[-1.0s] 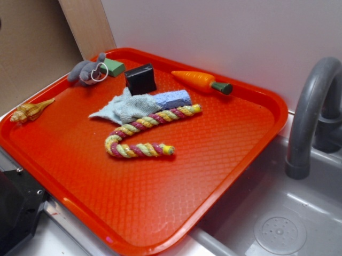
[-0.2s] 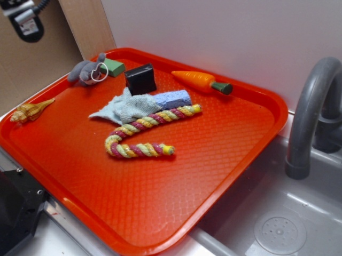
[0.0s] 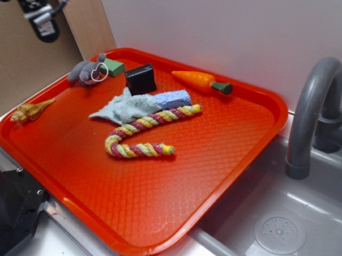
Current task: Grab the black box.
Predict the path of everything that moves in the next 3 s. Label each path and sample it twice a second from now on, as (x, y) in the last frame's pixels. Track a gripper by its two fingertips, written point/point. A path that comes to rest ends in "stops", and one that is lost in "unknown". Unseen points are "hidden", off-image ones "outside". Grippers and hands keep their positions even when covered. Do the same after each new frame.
black box: (141, 80) (141, 80) (141, 80) (136, 79) (115, 50) (36, 14) hidden
robot's right gripper: (59, 26)/(66, 36) (101, 34)/(110, 48) (139, 63)/(151, 81) (161, 77)/(174, 89) (137, 46)/(148, 53) outside outside

